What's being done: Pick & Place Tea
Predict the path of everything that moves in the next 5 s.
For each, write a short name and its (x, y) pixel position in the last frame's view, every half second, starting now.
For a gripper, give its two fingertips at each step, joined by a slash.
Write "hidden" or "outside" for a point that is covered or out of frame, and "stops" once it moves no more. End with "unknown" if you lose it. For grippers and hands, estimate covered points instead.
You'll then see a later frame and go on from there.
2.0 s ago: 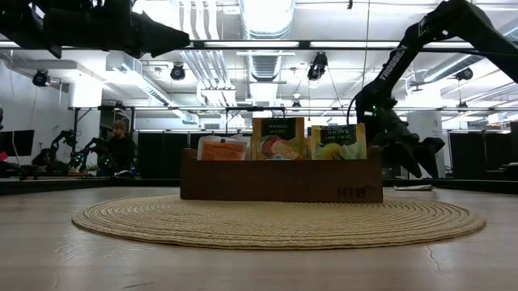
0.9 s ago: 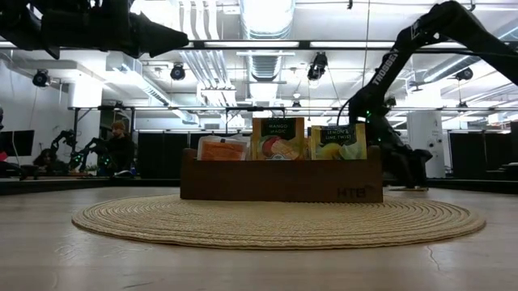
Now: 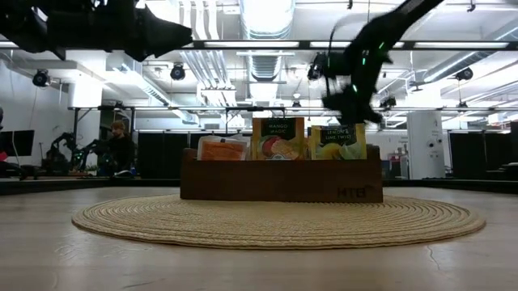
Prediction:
yellow lemon lime tea packet: (343, 123) (310, 86) (287, 63) (282, 59) (275, 58) (265, 68) (264, 67) (269, 70) (295, 74) (323, 119) (333, 134)
robot's left gripper: (191, 41)/(191, 34) (226, 42)/(228, 36) (280, 51)/(288, 55) (281, 41)/(290, 45) (277, 49)/(277, 49) (268, 62)/(268, 62) (265, 64)/(265, 64) (256, 77)/(254, 80) (237, 65)/(240, 71) (237, 30)/(240, 26) (229, 33)/(231, 29)
robot's right gripper: (347, 151)/(347, 151) (298, 69)/(299, 69) (289, 67)/(290, 67) (286, 59)/(287, 60) (278, 61)/(281, 62) (270, 44)/(271, 52) (266, 59)/(266, 60) (276, 67)/(276, 67) (312, 43)/(312, 43) (337, 108)/(337, 108) (351, 153)/(351, 153)

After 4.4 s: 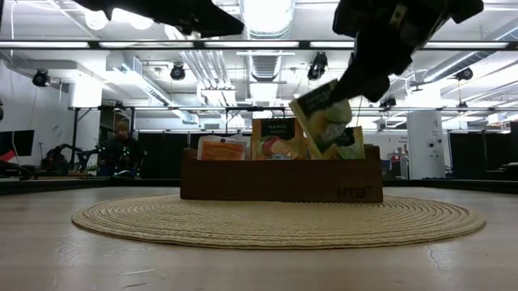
yellow lemon lime tea packet: (321, 116) (331, 131) (340, 147) (346, 155) (347, 152) (346, 152) (347, 154) (348, 160) (351, 161) stops
wooden tea box: (282, 175) (284, 175) (286, 175) (288, 175) (289, 175) (289, 175) (289, 175) (292, 175) stops
round woven placemat: (278, 220) (281, 219) (283, 219) (285, 218) (285, 218) (285, 218) (285, 218) (282, 220) (291, 233) stops
orange mango tea packet: (278, 149) (281, 148) (283, 148) (284, 148) (285, 148) (285, 148) (285, 148) (288, 148) (293, 144) stops
robot's left gripper: (242, 33)/(244, 30) (229, 33)/(231, 29) (229, 35)/(231, 31) (228, 38)/(230, 35) (228, 40)/(230, 36) (228, 41)/(229, 38) (228, 43)/(229, 40) (228, 43)/(229, 40) (227, 47)/(228, 44) stops
robot's right gripper: (334, 100)/(333, 100) (353, 148)/(353, 148) (347, 142)/(347, 142) (360, 150)/(358, 150) (363, 130)/(353, 130) (368, 110)/(360, 115) (347, 148)/(347, 148) (356, 178)/(356, 178) (358, 150)/(358, 150) (335, 118)/(335, 118) (346, 141)/(346, 141)

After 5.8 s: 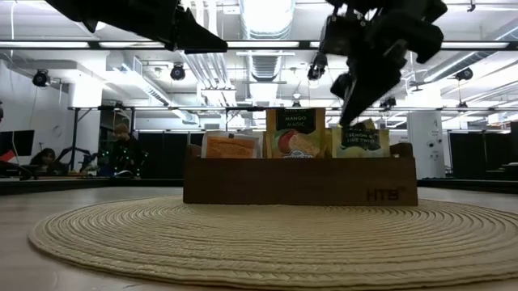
robot's left gripper: (226, 50)/(227, 47) (226, 51)/(227, 48) (226, 51)/(226, 49) (226, 51)/(227, 48) (225, 52)/(226, 49) (225, 53)/(226, 50) (223, 54)/(223, 52) (200, 63)/(199, 60) (185, 69)/(181, 62) (159, 54)/(154, 42) (137, 36)/(131, 22)
robot's right gripper: (345, 127)/(345, 127) (311, 77)/(311, 77) (298, 121)/(298, 121) (298, 103)/(298, 103) (294, 104)/(294, 104) (291, 137)/(291, 137) (289, 82)/(288, 82) (296, 38)/(296, 38) (328, 47)/(328, 48) (398, 5)/(398, 5) outside

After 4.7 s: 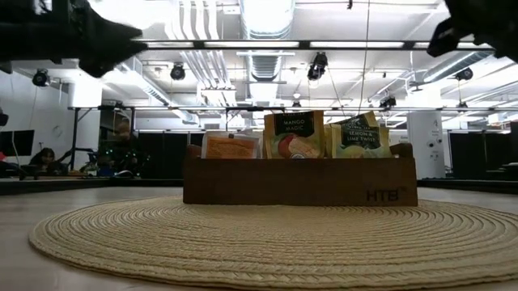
robot's left gripper: (149, 49)/(145, 37) (140, 53)/(134, 41) (142, 92)/(137, 84) stops
robot's right gripper: outside (437, 2)/(436, 2) (409, 79)/(408, 79) (407, 93)/(407, 93) stops

